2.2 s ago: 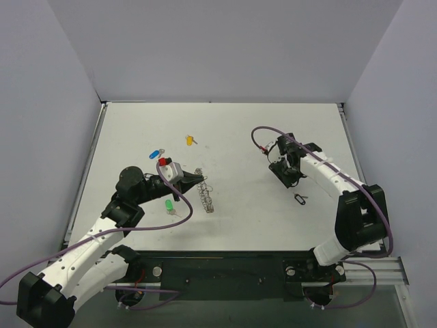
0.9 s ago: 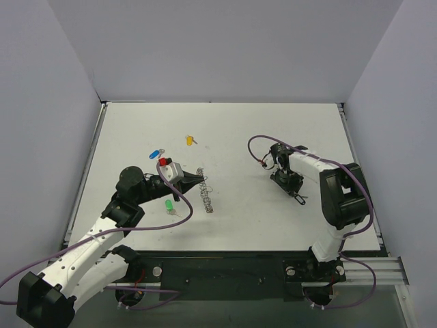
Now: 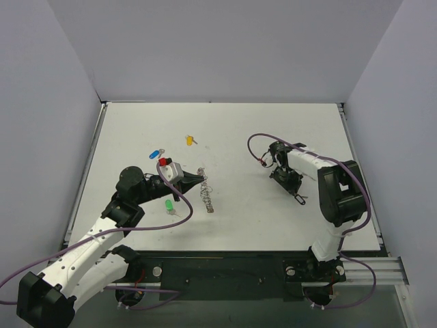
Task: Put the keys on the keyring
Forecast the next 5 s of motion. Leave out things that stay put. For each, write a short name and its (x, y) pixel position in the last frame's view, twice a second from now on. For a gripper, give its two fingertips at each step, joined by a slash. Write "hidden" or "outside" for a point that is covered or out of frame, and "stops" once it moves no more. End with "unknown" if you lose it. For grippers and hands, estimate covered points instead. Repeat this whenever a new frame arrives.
key with black tag: (300, 199) (300, 199) (300, 199) (300, 199) (299, 198) (297, 197) (295, 195) (282, 185) (269, 174) (254, 182) (250, 189)
robot's right gripper: (293, 195)/(295, 193) (293, 195)/(296, 192) (291, 191)/(296, 186) (292, 195)/(297, 191) (294, 197)/(298, 193) (295, 195)/(296, 194) (293, 192)/(294, 191) (280, 171)/(280, 170) (268, 170)/(267, 168) (253, 182)/(252, 181) (250, 187)/(249, 185)

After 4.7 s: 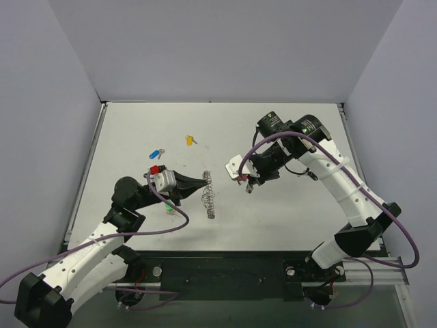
key with black tag: (249, 188) (252, 191) (245, 194) (240, 196) (238, 194) (237, 194) (236, 196) (235, 199) (232, 199) (227, 197) (223, 195)
robot's right gripper: (251, 184)/(250, 183) (251, 189)/(251, 187) (244, 194)/(244, 192) (240, 193)/(240, 191) (238, 191)/(238, 189) (236, 191)/(236, 189) (235, 190)/(235, 188) (234, 199)/(234, 197) (233, 199)/(233, 197) (226, 195)/(226, 193) (222, 194)/(222, 192)

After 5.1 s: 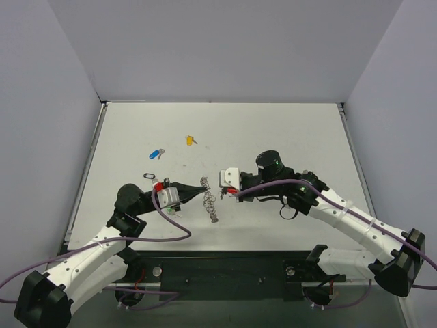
key with black tag: (223, 194) (221, 192) (220, 190) (218, 190) (217, 191) stops
robot's right gripper: (222, 192)/(222, 190) (219, 189)/(219, 187) (219, 186)/(219, 184) (217, 186)/(217, 184) (216, 187)/(216, 185) stops

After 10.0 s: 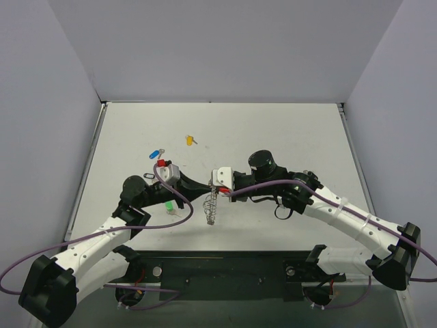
metal keyring holder with wire rings: (210, 202) (210, 197) (210, 193) (210, 196) (211, 201) (211, 200) (211, 202) (220, 204) (231, 207) stops
key with black tag: (215, 194) (214, 191) (214, 190) (215, 193) (214, 198) (215, 198) (215, 199) (225, 200) (237, 203) stops
robot's left gripper: (211, 188)/(211, 188) (209, 183)/(209, 183) (207, 180)/(207, 180) (208, 183)/(208, 183) (210, 188)/(210, 188) (209, 188)/(209, 188) (210, 188)/(210, 189) (206, 181)/(210, 198) (216, 182)/(221, 202) (224, 187)/(227, 199) (227, 191)/(229, 199)
robot's right gripper: (215, 192)/(215, 190) (213, 189)/(214, 187) (214, 187)/(214, 182) (218, 190)/(220, 176) (213, 188)/(214, 182) (211, 189)/(212, 186) (212, 190)/(212, 188) (222, 195)/(222, 193) (233, 198)/(233, 196) stops

